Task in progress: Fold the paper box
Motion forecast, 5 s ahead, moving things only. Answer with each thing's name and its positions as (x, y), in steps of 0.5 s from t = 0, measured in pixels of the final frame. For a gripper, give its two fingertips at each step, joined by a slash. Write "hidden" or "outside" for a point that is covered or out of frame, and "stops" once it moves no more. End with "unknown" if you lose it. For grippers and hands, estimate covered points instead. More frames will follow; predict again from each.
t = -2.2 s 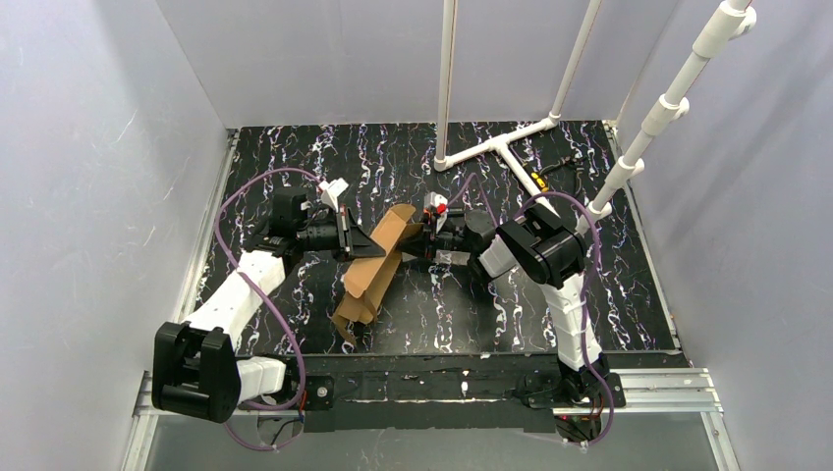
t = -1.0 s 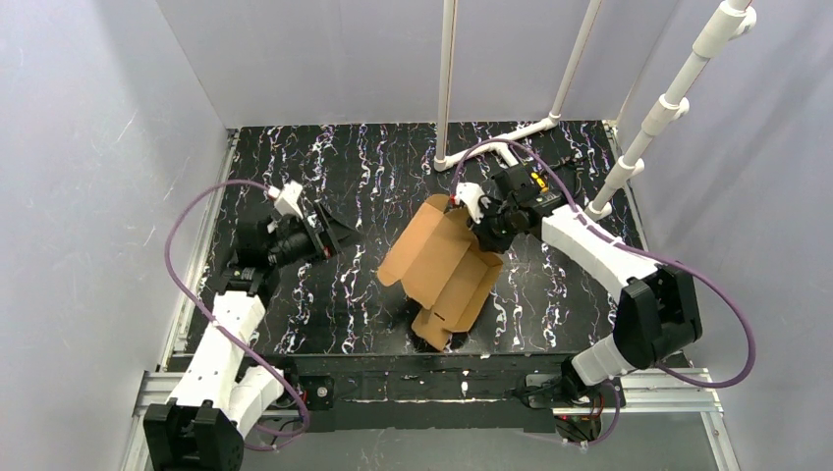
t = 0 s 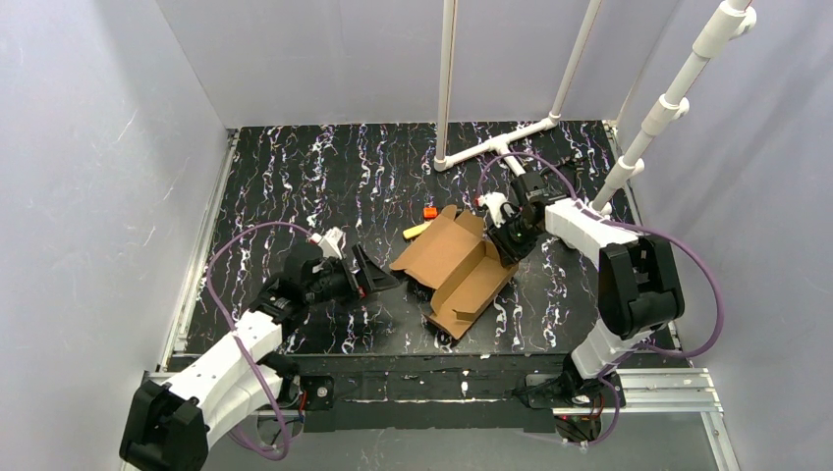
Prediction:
robot's left gripper: (378, 294)/(398, 284) (397, 295)/(424, 287) (409, 283)/(427, 272) (423, 273)/(423, 273) (421, 263)/(421, 263) (422, 262)/(422, 262) (421, 261)/(421, 261) (416, 259)/(416, 259) (413, 262)/(413, 262) (410, 267)/(410, 267) (410, 272)/(410, 272)
robot's right gripper: (502, 265)/(509, 259) (497, 268)/(504, 260) (497, 269)/(504, 261) (495, 268)/(503, 260) (498, 270)/(508, 260) (488, 264)/(500, 252) (488, 265)/(488, 265) (477, 267)/(489, 250) (499, 261)/(502, 258) (499, 267)/(499, 267) (494, 274)/(501, 260)

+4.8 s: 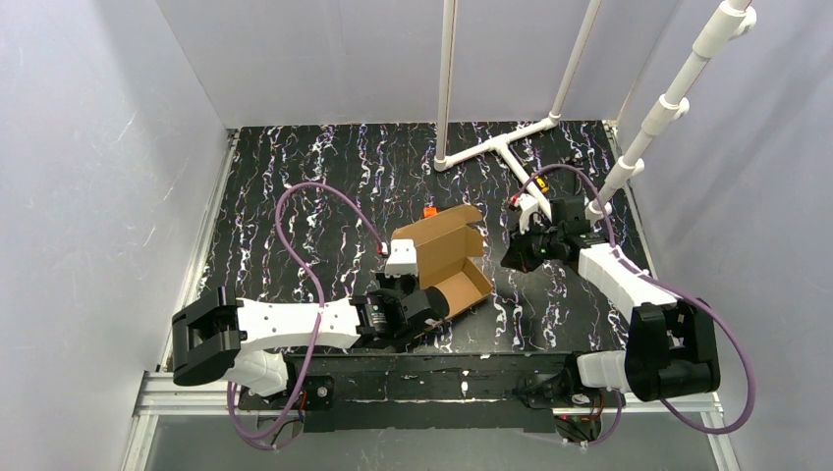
brown cardboard box: (442, 267) (453, 277) (451, 282) (456, 286) (461, 290) (456, 282) (450, 275) (445, 269) (440, 262) (446, 262) (459, 266)
robot's left gripper: (404, 271)/(404, 271) (415, 274)/(415, 274) (413, 276)/(413, 276) (412, 276)/(412, 276) (401, 281)/(431, 285) (362, 260)/(390, 261) (400, 270)/(418, 269) (410, 273)/(410, 273) (407, 267)/(407, 267) (412, 264)/(415, 263) (421, 253)/(439, 249)
robot's right gripper: (502, 262)/(503, 261) (486, 285)/(493, 269) (490, 282)/(501, 263) (485, 288)/(492, 277) (490, 268)/(491, 267) (477, 251)/(477, 250) (463, 241)/(463, 240) (461, 241)/(465, 222) (487, 246)/(503, 234) (493, 243)/(498, 241) (487, 248)/(491, 247)

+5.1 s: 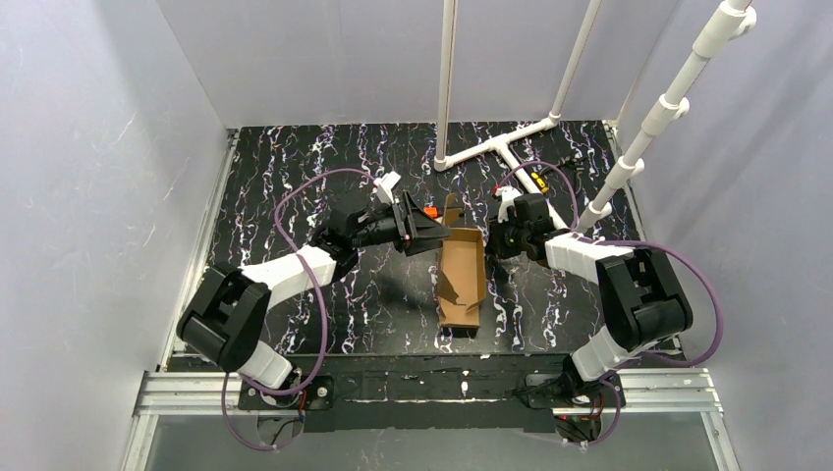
brown cardboard box: (461, 267) (458, 263) (450, 262) (443, 261) stops
robot's left gripper: (442, 241)/(449, 234) (442, 234)/(442, 234) (442, 227)/(442, 225) (351, 229)/(367, 219) (379, 278)/(380, 276) (417, 260)/(417, 260) (425, 252)/(425, 251) (407, 252)/(411, 248) (399, 255)/(408, 247) (400, 250)/(409, 241) (409, 239)/(411, 237)
robot's right gripper: (487, 248)/(491, 247) (485, 250)/(489, 249) (485, 250)/(489, 249) (485, 250)/(489, 249) (486, 244)/(488, 244) (475, 241)/(477, 241) (475, 241)/(477, 240) (487, 235)/(492, 232) (465, 216)/(473, 185) (461, 231)/(459, 208) (456, 226)/(455, 222)

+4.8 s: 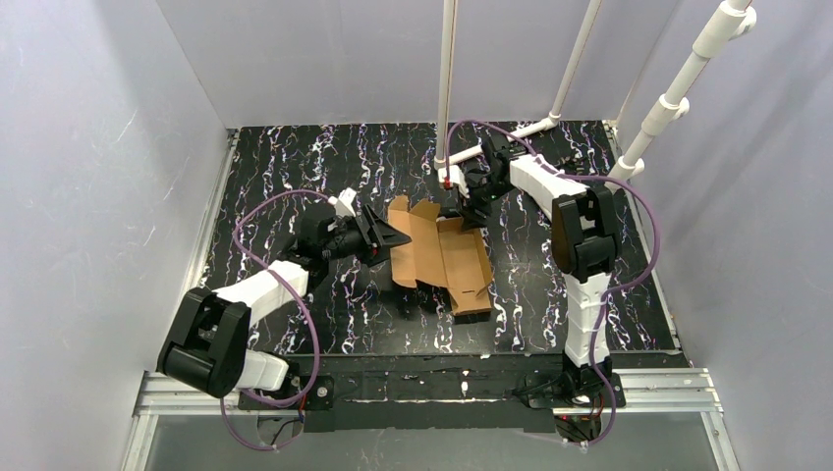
robot's left gripper: (400, 249)/(409, 240) (411, 234)/(412, 233) (416, 221)/(416, 221) (418, 227)/(418, 227) (421, 226)/(421, 226) (428, 232)/(428, 232) (435, 228)/(435, 228) (428, 207)/(428, 207) (437, 212)/(438, 212) (436, 218)/(443, 218) (431, 224)/(435, 223)
robot's right gripper: (460, 230)/(458, 212) (457, 229)/(457, 227) (470, 240)/(471, 239) (465, 252)/(478, 238) (496, 241)/(500, 237) (502, 260)/(502, 260) (492, 253)/(492, 253) (480, 243)/(498, 216) (485, 250)/(498, 226) (483, 224)/(489, 193) (460, 202)/(458, 168)

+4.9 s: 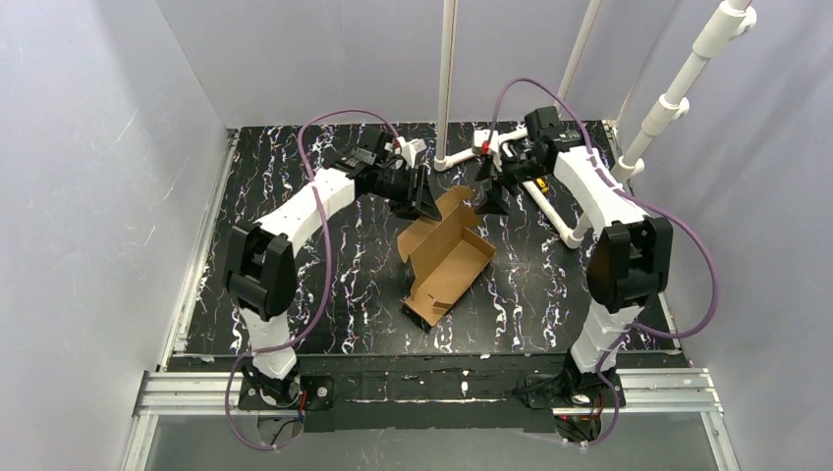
brown cardboard box: (445, 256) (448, 264) (450, 270) (448, 272) (446, 268) (442, 266) (439, 272) stops
robot's left gripper: (433, 219)/(440, 218) (435, 232)/(438, 231) (430, 230)/(435, 230) (365, 246)/(382, 243) (379, 255)/(394, 255) (386, 242)/(400, 257) (395, 249)/(404, 264) (402, 262)/(402, 262) (403, 268)/(403, 268) (407, 261)/(407, 263) (374, 218)/(390, 239)
robot's right gripper: (473, 212)/(475, 180) (453, 225)/(446, 193) (458, 230)/(457, 227) (471, 243)/(471, 243) stops

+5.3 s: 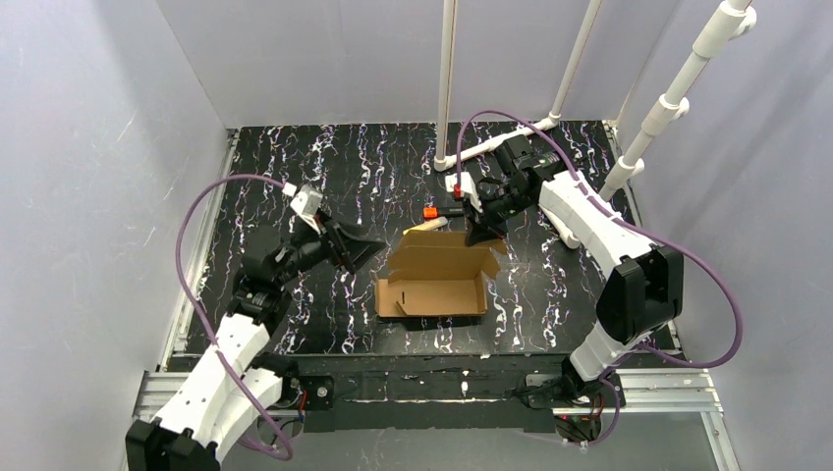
robot's left gripper: (367, 226)/(383, 241) (388, 271)/(389, 271) (383, 275)/(383, 275) (382, 263)/(382, 263) (393, 268)/(393, 268) (404, 271)/(404, 271) (401, 270)/(401, 270) (385, 267)/(385, 267) (380, 280)/(380, 280) (393, 296)/(393, 296) (403, 293)/(403, 293)

